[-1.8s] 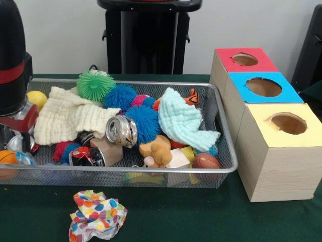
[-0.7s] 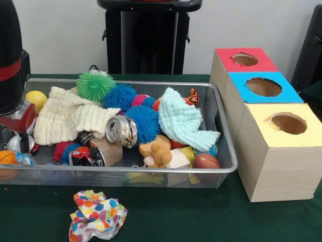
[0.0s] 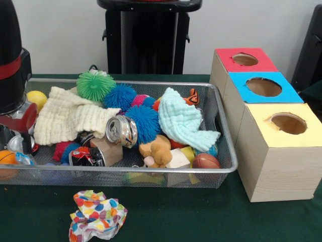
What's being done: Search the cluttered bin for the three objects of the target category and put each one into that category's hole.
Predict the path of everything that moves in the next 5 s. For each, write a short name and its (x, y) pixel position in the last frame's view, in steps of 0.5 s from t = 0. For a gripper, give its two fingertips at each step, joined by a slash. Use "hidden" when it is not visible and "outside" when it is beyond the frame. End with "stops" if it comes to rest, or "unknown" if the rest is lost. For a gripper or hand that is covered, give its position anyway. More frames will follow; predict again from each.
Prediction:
crushed clear plastic bottle: (29, 164) (29, 164) (29, 164) (31, 164) (40, 162) (50, 159) (50, 159) (47, 160) stops
crushed red and black can: (87, 158) (87, 158) (87, 158) (90, 158) (98, 158) (114, 159) stops
purple toy brick: (56, 172) (56, 172) (56, 172) (62, 172) (68, 172) (72, 172) (71, 172) (69, 173) stops
gripper: (20, 150)/(0, 145) (24, 150)/(4, 145) (30, 150)/(10, 145) (32, 161)/(12, 156) (36, 170)/(17, 165) (31, 169)/(31, 169) (32, 169)/(32, 169) (33, 160)/(33, 160) (35, 151)/(35, 151) (43, 151)/(20, 146) (37, 144)/(17, 137)

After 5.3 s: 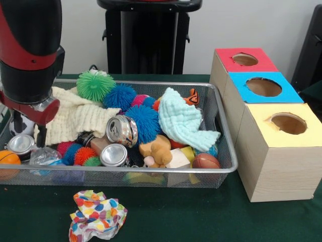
crushed clear plastic bottle: (45, 159) (45, 159) (45, 159) (45, 159) (44, 159) (38, 161) (37, 161) (36, 159) (37, 157) (35, 159) (34, 160)
crushed silver can: (21, 147) (21, 147) (21, 147) (21, 147) (21, 147) (21, 147) (21, 147) (21, 145) (20, 142) stops
small soccer ball: (22, 126) (22, 126) (22, 126) (22, 126) (22, 126) (22, 126) (22, 126) (22, 125) (24, 119) (25, 117) (26, 115)
gripper: (34, 143)/(16, 133) (29, 146)/(15, 135) (34, 143)/(21, 131) (49, 142)/(36, 130) (53, 163)/(40, 151) (43, 173)/(31, 162) (42, 174)/(30, 162) (48, 166)/(38, 154) (46, 164)/(34, 151) (43, 168)/(30, 156) (36, 173)/(28, 166)

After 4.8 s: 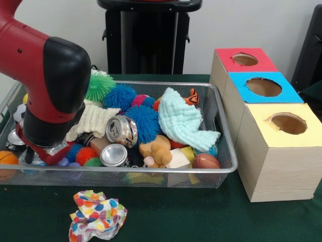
crushed clear plastic bottle: (34, 160) (33, 158) (33, 158) (35, 159) (36, 158) (37, 158) (38, 158) (37, 158) (38, 157) (38, 156) (36, 154)
purple toy brick: (67, 168) (66, 169) (66, 169) (66, 169) (66, 169) (66, 169) (66, 169) (67, 168) (67, 168) (66, 168) (58, 167)
gripper: (39, 174)/(26, 162) (34, 170)/(33, 170) (33, 171)/(33, 170) (35, 169)/(35, 169) (37, 164)/(37, 164) (37, 164)/(32, 160) (48, 166)/(34, 155) (58, 173)/(43, 162) (55, 182)/(41, 172) (54, 179)/(39, 169) (50, 131)/(35, 118)

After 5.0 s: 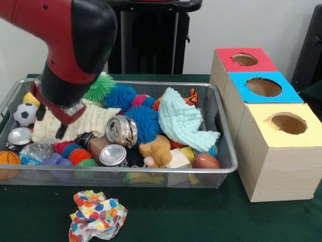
gripper: (50, 131)/(35, 118) (31, 99)/(17, 84) (31, 122)/(18, 108) (50, 125)/(36, 113) (57, 136)/(44, 125) (58, 149)/(46, 139) (57, 150)/(44, 139) (51, 145)/(37, 133) (27, 131)/(13, 117) (12, 149)/outside (11, 164)/outside

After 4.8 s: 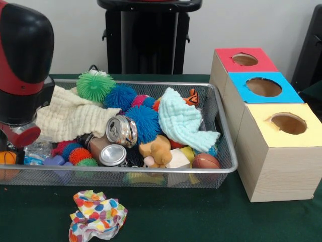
crushed red and black can: (114, 158) (114, 158) (114, 158) (114, 158) (114, 158) (114, 158) (113, 158) (108, 165) stops
purple toy brick: (59, 167) (59, 167) (59, 167) (60, 167) (60, 168) (64, 165) (66, 157) (50, 162) (47, 165) stops
small orange basketball: (7, 165) (8, 166) (11, 166) (14, 166) (13, 165) (10, 165) (8, 165) stops
gripper: (11, 163)/outside (13, 165)/(1, 153) (19, 163)/(6, 151) (32, 166)/(20, 154) (47, 172)/(34, 161) (57, 177)/(44, 166) (59, 168)/(45, 157) (71, 119)/(57, 106) (64, 112)/(51, 99) (44, 127)/(32, 114) (44, 139)/(31, 126)

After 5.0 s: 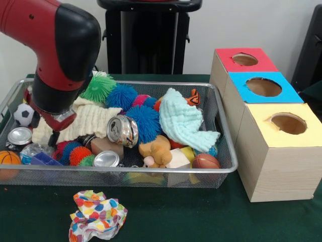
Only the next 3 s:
crushed clear plastic bottle: (37, 154) (36, 154) (36, 156) (32, 161) (29, 164) (26, 163) (25, 162)
small orange basketball: (7, 165) (7, 165) (6, 165) (4, 163) (4, 161) (2, 158) (2, 154)
gripper: (43, 138)/(30, 125) (52, 143)/(39, 131) (54, 152)/(42, 141) (40, 163)/(27, 151) (35, 166)/(22, 155) (34, 168)/(22, 157) (34, 168)/(26, 159)

